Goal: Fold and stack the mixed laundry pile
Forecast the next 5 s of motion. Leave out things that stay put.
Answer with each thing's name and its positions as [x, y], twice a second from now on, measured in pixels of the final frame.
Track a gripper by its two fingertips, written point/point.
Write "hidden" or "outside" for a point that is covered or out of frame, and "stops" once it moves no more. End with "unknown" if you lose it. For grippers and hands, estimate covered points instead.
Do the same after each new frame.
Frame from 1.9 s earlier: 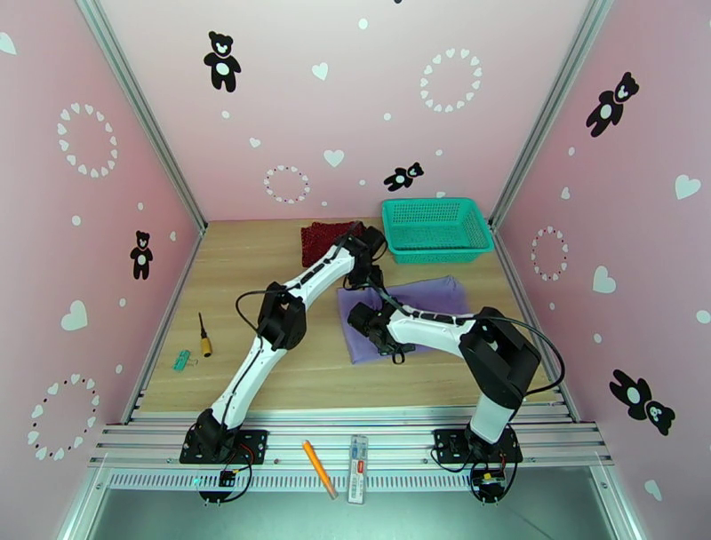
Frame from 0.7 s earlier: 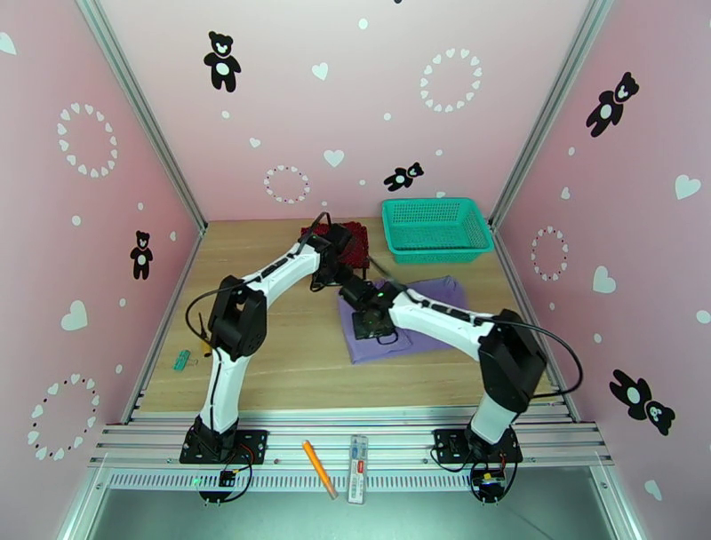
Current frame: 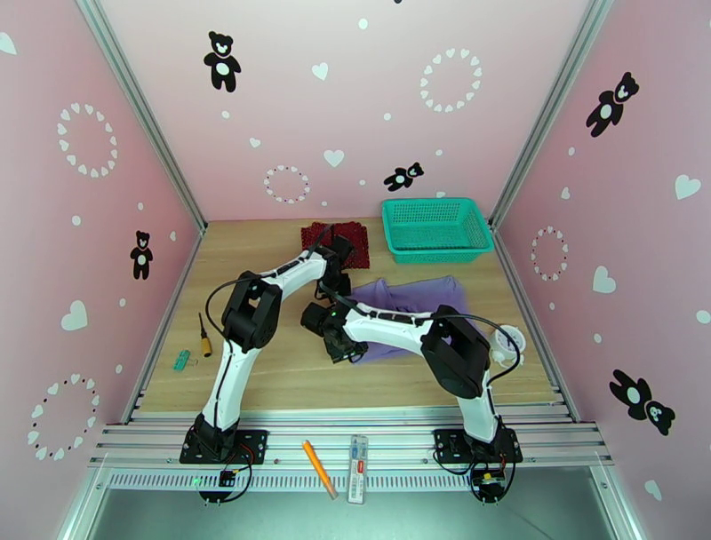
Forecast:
purple printed shirt: [405, 319] [404, 319] [382, 325] [359, 332] [345, 336] [345, 336] [345, 337] [345, 337] [346, 337] [349, 338] [356, 341]
left gripper: [343, 302]/[339, 298] [342, 300]/[340, 299] [321, 304]/[319, 303] [299, 308]/[297, 307] [305, 309]/[302, 306] [350, 306]/[345, 299] [395, 303]/[389, 292] [402, 306]/[395, 296] [398, 307]/[394, 301] [399, 305]/[396, 303] [404, 303]/[401, 301]
right gripper: [340, 358]/[348, 352] [343, 358]/[345, 356] [321, 362]/[324, 360] [300, 367]/[302, 365] [306, 369]/[308, 365] [354, 367]/[357, 358] [401, 365]/[406, 350] [405, 361]/[409, 347] [402, 359]/[405, 351] [408, 356]/[410, 354] [418, 350]/[420, 348]

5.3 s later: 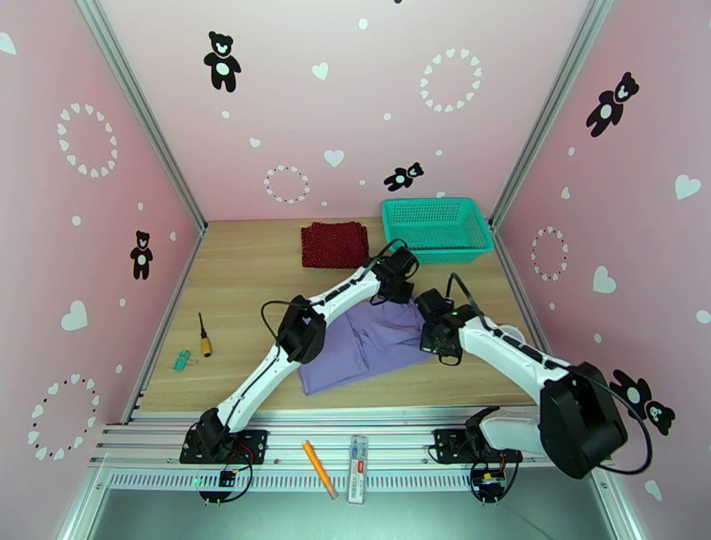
purple printed shirt: [360, 343] [369, 340] [366, 333] [356, 336] [345, 340] [347, 346] stops
left gripper: [407, 302]/[404, 300] [410, 289]/[407, 287] [397, 276]/[395, 274] [370, 285]/[368, 283] [343, 294]/[341, 292] [321, 331]/[319, 329] [320, 334]/[318, 331] [327, 321]/[317, 310] [323, 327]/[313, 317] [308, 331]/[299, 322] [287, 337]/[277, 328]
right gripper: [424, 347]/[427, 344] [428, 337]/[431, 334] [411, 335]/[413, 333] [381, 352]/[383, 349] [351, 368]/[353, 366] [336, 386]/[339, 383] [331, 389]/[334, 386] [339, 372]/[350, 366] [338, 376]/[348, 368] [337, 372]/[347, 366] [328, 345]/[336, 338]

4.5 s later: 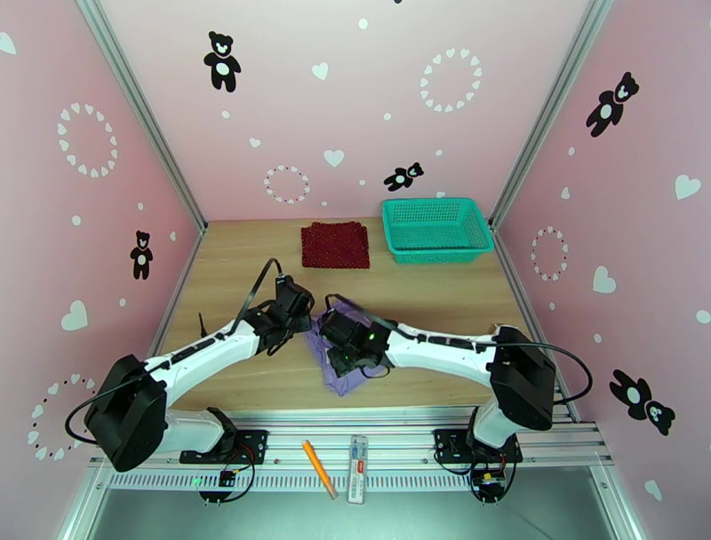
purple printed shirt: [348, 347] [348, 347] [348, 348] [348, 348] [348, 349] [348, 348] [350, 341] [352, 331] [352, 329] [346, 330] [337, 329]
left gripper: [308, 331]/[299, 322] [287, 337]/[277, 328] [281, 342]/[271, 331] [298, 344]/[288, 332] [313, 346]/[303, 333] [315, 344]/[309, 336] [320, 330]/[318, 328] [333, 304]/[328, 299] [343, 278]/[334, 266] [314, 324]/[304, 310] [305, 357]/[293, 343]
right gripper: [337, 372]/[347, 366] [328, 345]/[336, 338] [325, 332]/[331, 324] [332, 340]/[337, 330] [338, 358]/[344, 346] [340, 393]/[347, 386] [338, 399]/[345, 393] [347, 384]/[354, 375] [372, 350]/[376, 339] [361, 365]/[363, 359] [332, 361]/[336, 352]

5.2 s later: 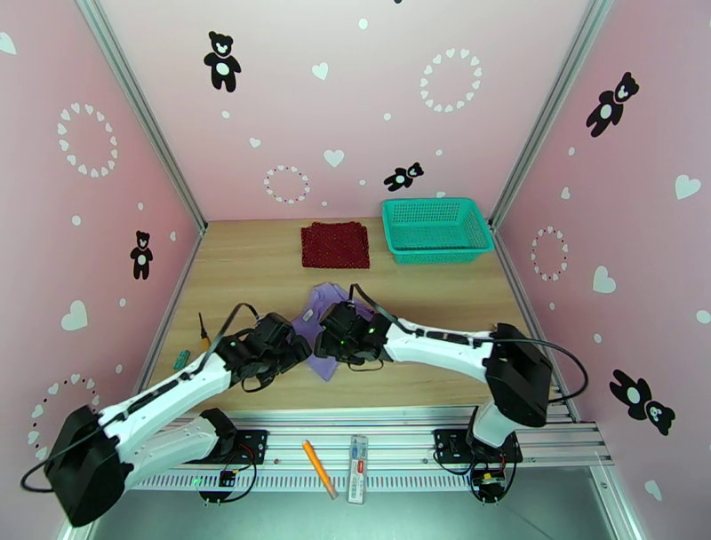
purple printed shirt: [334, 329] [334, 329] [336, 320] [337, 320] [338, 321] [338, 320] [338, 319] [334, 286] [333, 261] [335, 247] [337, 239]
left gripper: [309, 359]/[295, 346] [307, 352]/[298, 344] [311, 324]/[308, 320] [315, 308]/[308, 299] [314, 318]/[308, 308] [312, 320]/[309, 316] [313, 318]/[311, 316] [307, 284]/[305, 281] [307, 258]/[305, 256] [312, 244]/[309, 242] [303, 245]/[294, 242]
right gripper: [318, 357]/[323, 344] [355, 324]/[356, 312] [363, 318]/[365, 314] [369, 331]/[370, 321] [366, 329]/[368, 318] [370, 326]/[371, 322] [371, 326]/[372, 323] [367, 289]/[368, 287] [364, 263]/[365, 261] [364, 249]/[365, 247] [373, 251]/[381, 248]

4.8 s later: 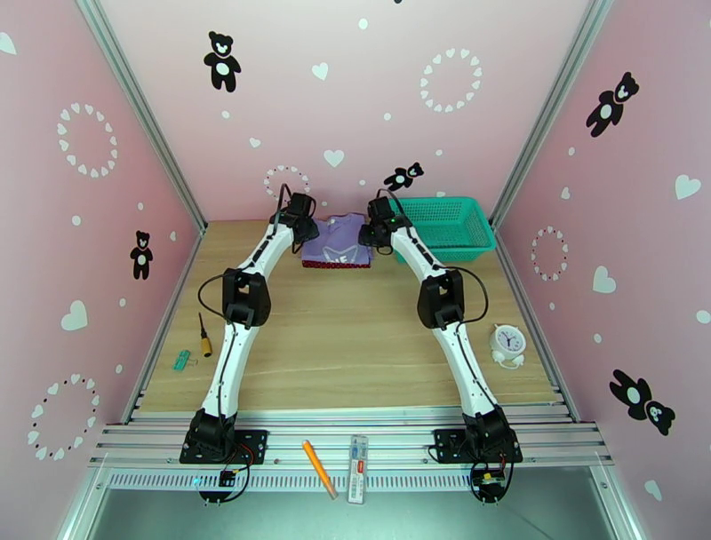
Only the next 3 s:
left gripper: [314, 236]/[312, 233] [287, 259]/[268, 255] [260, 282]/[223, 276] [249, 294]/[203, 294] [258, 290]/[212, 300] stops
right gripper: [363, 241]/[364, 239] [388, 266]/[407, 262] [414, 291]/[449, 285] [435, 309]/[482, 306] [440, 306]/[488, 306] [432, 293]/[479, 291] [431, 293]/[479, 291]

